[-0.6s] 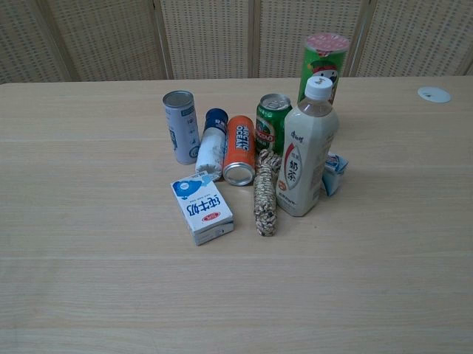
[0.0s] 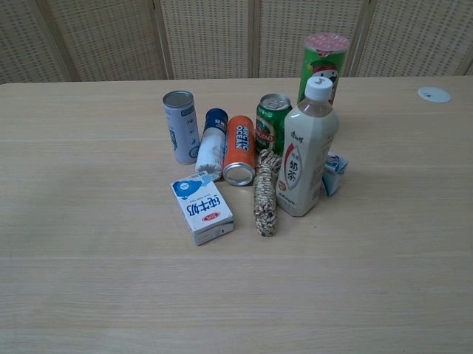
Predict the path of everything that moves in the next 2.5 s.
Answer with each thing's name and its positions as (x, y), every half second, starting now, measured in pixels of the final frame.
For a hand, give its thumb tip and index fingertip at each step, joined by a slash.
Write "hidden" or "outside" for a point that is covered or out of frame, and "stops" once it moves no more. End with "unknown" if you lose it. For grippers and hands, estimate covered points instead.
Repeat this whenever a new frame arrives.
white and blue milk carton: (202, 208) (202, 208) (202, 208) (202, 208) (193, 210) (204, 100)
five-fingered robot hand: outside (99, 232)/(184, 166) (170, 240)/(242, 178) (184, 247)/(246, 190) (190, 237)/(222, 198) (208, 135)/(239, 84)

